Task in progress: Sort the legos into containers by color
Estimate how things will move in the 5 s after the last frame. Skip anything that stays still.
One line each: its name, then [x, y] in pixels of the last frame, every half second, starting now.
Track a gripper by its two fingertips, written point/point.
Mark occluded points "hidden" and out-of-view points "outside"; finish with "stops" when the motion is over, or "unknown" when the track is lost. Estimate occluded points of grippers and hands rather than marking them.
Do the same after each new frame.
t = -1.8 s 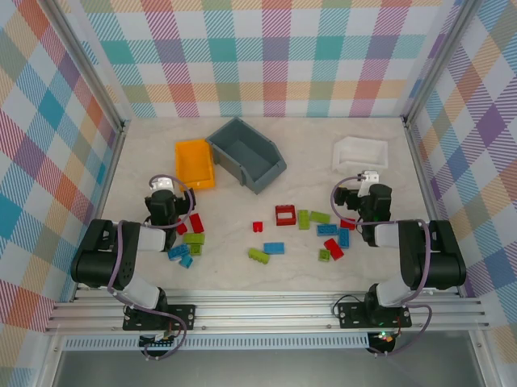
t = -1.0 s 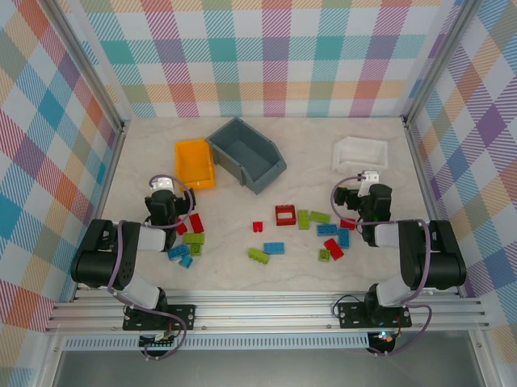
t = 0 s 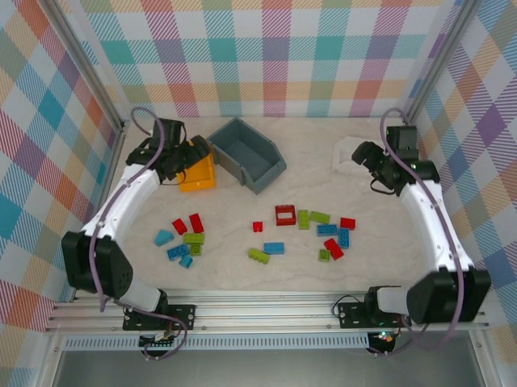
orange bin: [195, 164] [195, 164] [195, 164] [195, 164] [195, 164] [197, 164] [199, 164] [217, 172] [221, 174] stops
gray bin: [246, 155] [246, 155] [246, 155] [252, 157] [259, 160] [258, 160] [257, 160] [260, 162] stops
white tray: [360, 155] [360, 155] [356, 157] [350, 160] [338, 163] [318, 164] [298, 166] [304, 167] stops
robot's left gripper: [180, 165]/[203, 149] [217, 173]/[239, 161] [225, 168]/[247, 159] [232, 165]/[241, 163] [231, 159]/[240, 159] [193, 152]/[200, 149] [204, 167]/[206, 166] [227, 188]/[229, 188] [217, 177]/[229, 176] [173, 188]/[191, 180] [152, 244]/[166, 225]
robot's right gripper: [361, 155]/[382, 171] [364, 149]/[372, 165] [361, 161]/[364, 168] [367, 166]/[368, 168] [351, 166]/[353, 167] [328, 162]/[330, 162] [311, 162]/[313, 162] [317, 164]/[319, 164] [316, 167]/[326, 167] [308, 159]/[326, 160] [245, 258]/[267, 243]

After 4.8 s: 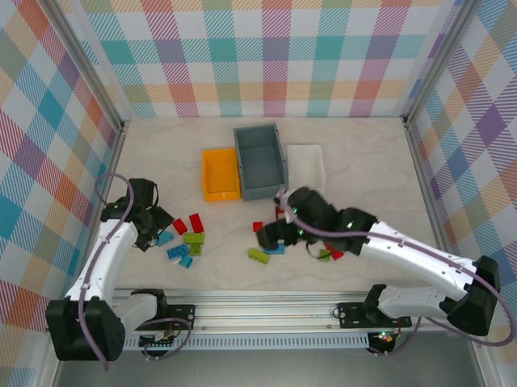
rounded light blue brick: [164, 237] [166, 227] [168, 217] [170, 207] [198, 192] [220, 181] [219, 187] stops
robot's left gripper: [150, 239]/[165, 223] [155, 244]/[167, 226] [160, 241]/[168, 230] [163, 213]/[171, 202] [209, 175]/[220, 168] [211, 179]/[226, 169] [214, 169]/[231, 159] [230, 238]/[249, 238] [233, 236]/[252, 236] [230, 229]/[249, 228] [244, 210]/[265, 210]
robot's right gripper: [260, 234]/[283, 225] [241, 257]/[263, 243] [240, 256]/[262, 243] [248, 241]/[272, 230] [264, 208]/[290, 204] [298, 201]/[324, 207] [317, 221]/[341, 232] [309, 250]/[330, 263] [314, 252]/[328, 261] [307, 228]/[317, 233] [302, 171]/[311, 176]

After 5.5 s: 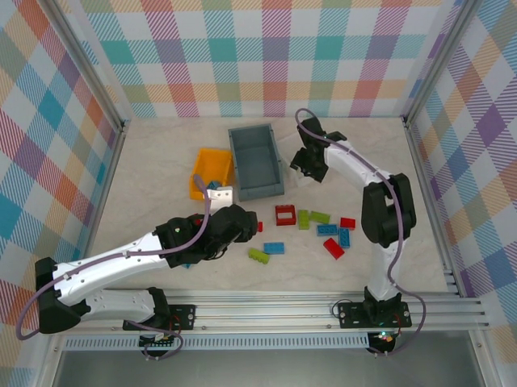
white tray: [301, 160] [301, 160] [301, 160] [302, 161] [307, 167] [304, 170] [304, 171] stops
robot's left gripper: [230, 218]/[251, 217] [200, 216]/[220, 211] [179, 211]/[197, 202] [181, 213]/[199, 204] [192, 202]/[200, 198] [219, 182]/[223, 180] [209, 180]/[218, 176] [163, 219]/[177, 209] [171, 232]/[186, 223] [174, 229]/[182, 226] [217, 180]/[225, 178]
robot's right gripper: [297, 168]/[312, 176] [303, 155]/[315, 161] [312, 149]/[328, 150] [310, 152]/[318, 152] [320, 171]/[325, 171] [315, 173]/[319, 173] [316, 175]/[322, 175] [302, 167]/[322, 165] [263, 241]/[282, 234] [259, 242]/[278, 235] [276, 216]/[295, 214]

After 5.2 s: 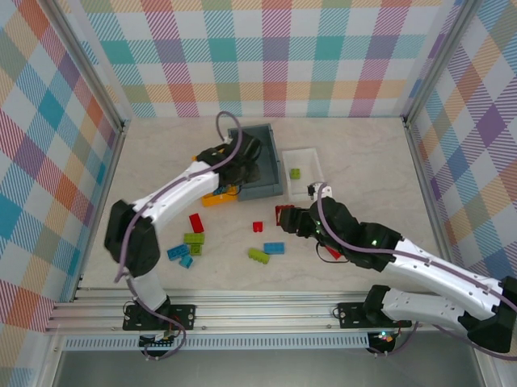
long green brick: hidden hidden [303, 219] hidden hidden hidden hidden hidden [302, 176] stops
long blue brick: [178, 252] [178, 252] [178, 252] hidden hidden hidden hidden hidden [178, 252] [183, 239] [196, 208]
robot's left gripper: [242, 174]/[251, 172] [251, 173]/[263, 171] [249, 172]/[263, 170] [243, 221]/[258, 220] [237, 228]/[252, 226] [237, 228]/[252, 227] [243, 225]/[258, 223] [187, 234]/[203, 224] [172, 262]/[178, 239] [175, 262]/[174, 246] [170, 238]/[171, 229]
robot's right gripper: [283, 212]/[302, 212] [298, 214]/[319, 216] [300, 228]/[315, 229] [297, 231]/[312, 232] [299, 228]/[310, 228] [308, 224]/[317, 225] [298, 183]/[309, 184] [284, 185]/[300, 184] [232, 259]/[247, 246] [227, 262]/[241, 248] [233, 252]/[247, 240]

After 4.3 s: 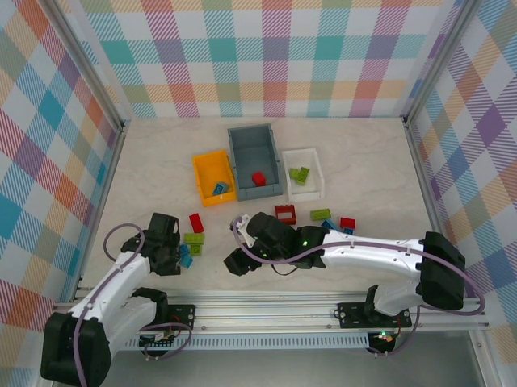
long blue brick: [178, 252] [191, 221] [204, 190] [210, 176] [207, 185] hidden [207, 185] stops
long green brick: [321, 214] hidden hidden hidden hidden hidden hidden [321, 214] [319, 204] [311, 193] [301, 186]
robot's left gripper: [175, 265]/[175, 244] [174, 258]/[174, 249] [187, 188]/[192, 180] [206, 172]/[213, 168] [203, 177]/[216, 171] [237, 184]/[254, 182] [248, 216]/[264, 220] [247, 215]/[263, 219] [247, 215]/[263, 218] [246, 209]/[262, 210] [254, 204]/[270, 206]
robot's right gripper: [227, 262]/[241, 248] [227, 261]/[241, 248] [247, 220]/[264, 214] [255, 204]/[273, 202] [284, 205]/[303, 206] [308, 213]/[321, 224] [312, 209]/[318, 224] [315, 207]/[320, 221] [319, 212]/[322, 220] [304, 176]/[310, 182] [297, 176]/[307, 188]

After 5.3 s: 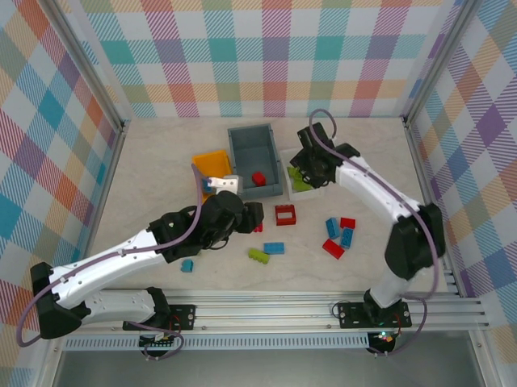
long red brick: hidden [196, 223] [196, 223] hidden hidden [250, 179] [245, 181] stops
robot's left gripper: [241, 206]/[258, 206] [189, 227]/[206, 218] [189, 228]/[206, 222] [188, 219]/[196, 216] [231, 174]/[239, 173] [247, 170]/[257, 171] [244, 169]/[260, 169] [235, 154]/[250, 152] [184, 220]/[196, 215] [163, 242]/[173, 234] [171, 238]/[181, 230]
robot's right gripper: [297, 164]/[310, 177] [243, 244]/[262, 235] [237, 248]/[255, 237] [239, 240]/[257, 231] [276, 205]/[294, 205] [286, 199]/[304, 200] [292, 203]/[311, 205] [302, 207]/[322, 208] [255, 257]/[271, 244] [248, 260]/[256, 248] [248, 247]/[251, 242]

